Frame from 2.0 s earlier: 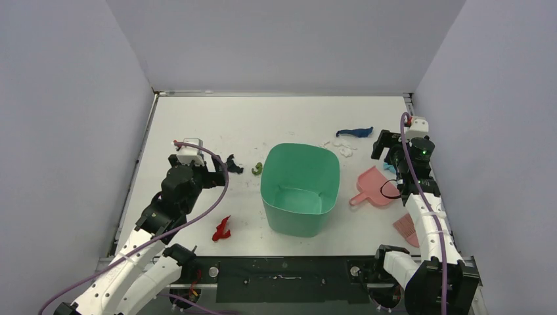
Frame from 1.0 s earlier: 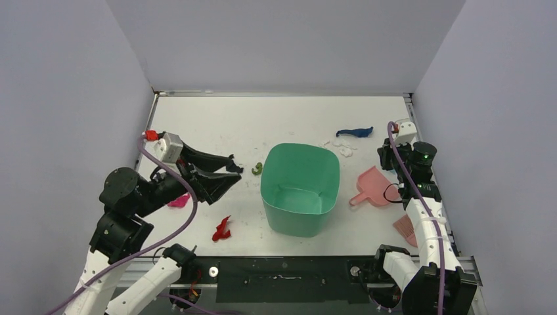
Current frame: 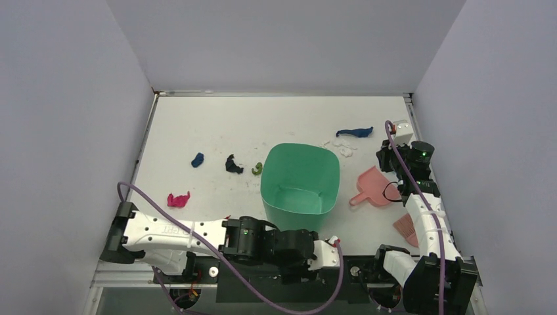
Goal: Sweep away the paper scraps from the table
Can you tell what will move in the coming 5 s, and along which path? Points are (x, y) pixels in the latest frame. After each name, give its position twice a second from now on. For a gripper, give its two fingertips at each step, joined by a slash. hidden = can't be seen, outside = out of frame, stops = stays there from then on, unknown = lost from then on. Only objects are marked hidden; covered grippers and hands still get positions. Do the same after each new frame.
green plastic bin: (299, 189) (300, 172) (301, 149) (299, 136) (290, 124) (280, 112) (272, 102) stops
robot's left gripper: (304, 255)/(305, 275) (297, 225)/(301, 245) (289, 183)/(299, 200) (333, 193)/(341, 212) (317, 173)/(326, 188) (291, 129)/(302, 140) (318, 150)/(328, 167) (281, 168)/(299, 185) (272, 167)/(291, 177) stops
robot's right gripper: (378, 153)/(380, 152) (378, 153)/(380, 152) (379, 154)/(381, 153) (378, 153)/(380, 153) (379, 153)/(381, 153) (379, 153)/(381, 153) (379, 155)/(381, 154) (371, 159)/(387, 156) (400, 197)/(418, 189) (440, 249)/(453, 243) (429, 260)/(440, 251)

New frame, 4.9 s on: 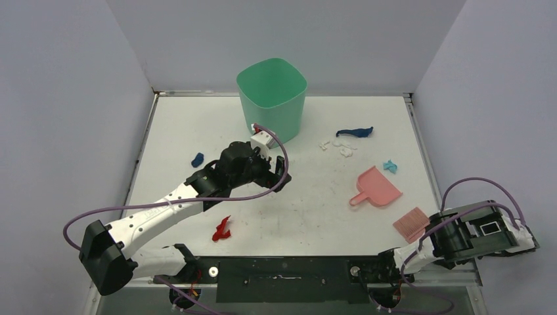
pink hand brush: (415, 228) (414, 228) (411, 224) (406, 203) (396, 175) (372, 148) (320, 161) (303, 178) (301, 187) stops
robot's left gripper: (272, 166)/(291, 177) (272, 167)/(291, 178) (272, 167)/(291, 178) (272, 167)/(291, 178) (275, 167)/(293, 178) (281, 166)/(298, 177) (281, 178)/(294, 202) (291, 201)/(292, 221) (294, 193)/(293, 209) (303, 193)/(301, 203) (302, 191)/(301, 194)
robot's right gripper: (434, 261)/(445, 252) (431, 252)/(441, 244) (430, 251)/(434, 247) (437, 228)/(442, 224) (414, 197)/(420, 192) (385, 170)/(390, 166) (323, 184)/(326, 180) (320, 192)/(322, 188) (320, 202)/(321, 197) stops

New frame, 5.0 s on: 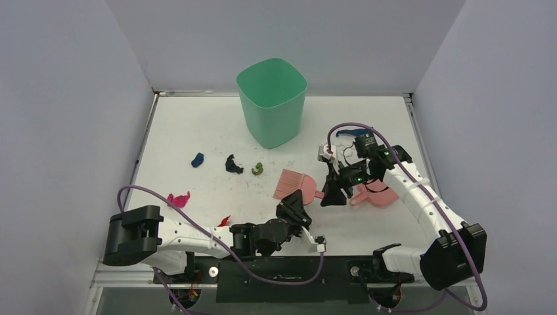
pink hand brush: (298, 188) (297, 194) (296, 200) (297, 203) (299, 204) (299, 205) (306, 193) (362, 160) (399, 150) (408, 154) (409, 157)
robot's left gripper: (301, 190)/(301, 193) (284, 196)/(285, 200) (286, 203)/(287, 206) (290, 199)/(291, 203) (291, 202)/(292, 205) (291, 202)/(292, 206) (285, 189)/(292, 206) (283, 178)/(295, 194) (332, 182)/(346, 201) (348, 189)/(360, 205) (351, 195)/(361, 208)
robot's right gripper: (320, 204)/(321, 194) (319, 197)/(318, 178) (320, 202)/(316, 178) (313, 195)/(311, 180) (313, 195)/(311, 185) (313, 194)/(312, 187) (321, 186)/(321, 182) (380, 150)/(383, 148) (408, 145)/(412, 144) (413, 151)/(417, 150) (412, 155)/(416, 154)

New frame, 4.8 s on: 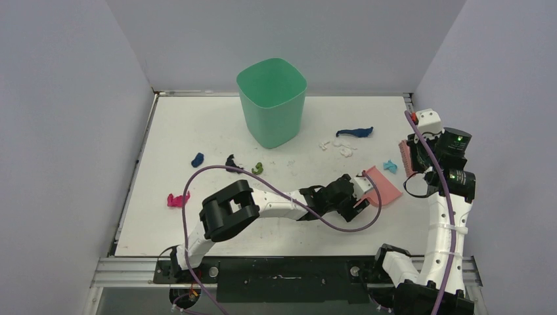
pink hand brush: (409, 157) (410, 158) (409, 160) (412, 159) (418, 162) (406, 163) (370, 169) (350, 176) (351, 163) (352, 134) (345, 127)
pink dustpan: (376, 188) (378, 188) (378, 188) (370, 187) (350, 192) (332, 204) (337, 208) (340, 203) (331, 197) (318, 192) (310, 190)
light blue paper scrap: (390, 166) (390, 166) (390, 166) (390, 166) (390, 166) (389, 167) (364, 175) hidden hidden (316, 186) (313, 185)
robot's left gripper: (348, 194)/(359, 210) (356, 192)/(364, 203) (354, 192)/(361, 202) (352, 194)/(356, 200) (326, 190)/(331, 196) (304, 209)/(307, 216) (310, 212)/(313, 219) (320, 209)/(324, 214) (306, 202)/(311, 207) (292, 201)/(298, 206) (278, 200)/(283, 205)
robot's right gripper: (412, 154)/(416, 153) (413, 155)/(417, 154) (412, 156)/(416, 155) (413, 155)/(417, 154) (419, 152)/(423, 151) (405, 150)/(408, 148) (374, 157)/(376, 155) (348, 173)/(351, 170) (364, 157)/(366, 155) (367, 119)/(369, 117) (317, 127)/(319, 124)

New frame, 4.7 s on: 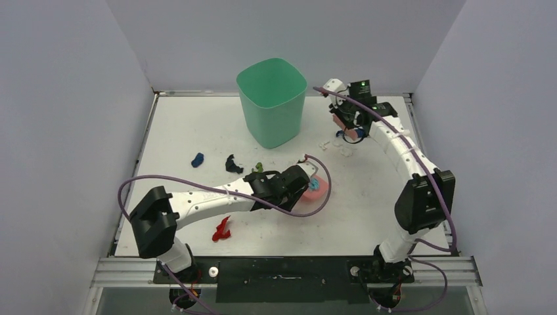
pink hand brush: (346, 125) (343, 129) (341, 132) (346, 131) (352, 128) (337, 151) (326, 175) (335, 187) (353, 171) (361, 176) (357, 177)
pink dustpan: (311, 189) (310, 191) (309, 193) (308, 194) (310, 195) (311, 195) (314, 194) (311, 193) (310, 190) (304, 210) (303, 222)
light blue paper scrap: (313, 184) (313, 185) (312, 186) (312, 187) (314, 189) (316, 188) (319, 191) (314, 198) (313, 199) (305, 218) (306, 232)
long dark blue paper scrap: (355, 132) (355, 132) (355, 132) (355, 132) (352, 133) (327, 148) hidden (318, 195) (318, 172) stops
white paper scrap: (344, 149) (344, 149) (344, 149) (344, 149) (344, 149) hidden hidden hidden (335, 189) stops
robot's left gripper: (285, 198)/(291, 203) (277, 204)/(282, 209) (281, 204)/(287, 208) (283, 204)/(288, 208) (284, 205)/(289, 210) (286, 205)/(291, 210) (291, 204)/(296, 209) (292, 204)/(297, 209) (286, 202)/(291, 207) (271, 226)/(276, 231) (276, 236)/(281, 241)
robot's right gripper: (343, 120)/(345, 118) (310, 144)/(312, 141) (309, 152)/(310, 149) (348, 121)/(350, 119) (358, 116)/(360, 113) (337, 146)/(339, 143) (324, 174)/(326, 171) (333, 186)/(334, 183) (355, 167)/(357, 163) (364, 168)/(366, 165) (353, 172)/(355, 170)

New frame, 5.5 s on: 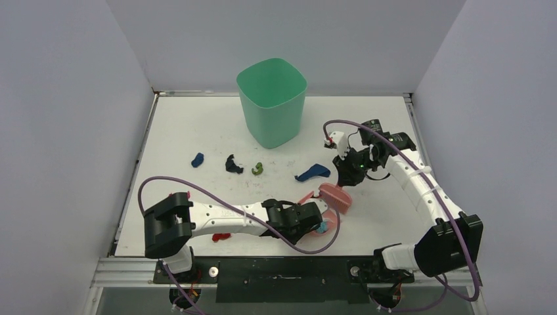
pink hand brush: (336, 195) (346, 180) (340, 156) (314, 168) (310, 196) (327, 181) (350, 172) (345, 177) (323, 186) (350, 161) (356, 166)
pink dustpan: (315, 216) (309, 213) (300, 212) (294, 216) (294, 215) (300, 211) (301, 210) (293, 222) (301, 216) (302, 203) (303, 178)
light blue paper scrap: (321, 227) (314, 221) (304, 219) (297, 221) (296, 223) (301, 221) (302, 220) (294, 231) (303, 227) (304, 214) (304, 192)
long dark blue paper scrap: (313, 172) (313, 172) (311, 174) (303, 181) (299, 209) (311, 199) (314, 193) (313, 196) (310, 199) (317, 196) (317, 197)
white paper scrap: hidden (318, 214) (306, 212) (300, 214) hidden (302, 213) (302, 213) (295, 225) (305, 220) (305, 207) (306, 185)
robot's left gripper: (291, 229)/(296, 235) (286, 227)/(291, 232) (270, 231)/(276, 236) (267, 233)/(273, 237) (268, 231)/(274, 236) (274, 229)/(279, 234) (274, 228)/(280, 233) (265, 238)/(270, 243) (275, 234)/(280, 239) (275, 224)/(281, 229) (276, 204)/(282, 208)
robot's right gripper: (339, 184)/(341, 181) (352, 165)/(353, 162) (341, 142)/(343, 139) (309, 162)/(311, 159) (309, 189)/(309, 186) (328, 177)/(329, 174) (360, 159)/(362, 156) (349, 168)/(351, 166) (326, 175)/(327, 172) (358, 151)/(360, 149) (363, 159)/(366, 158)

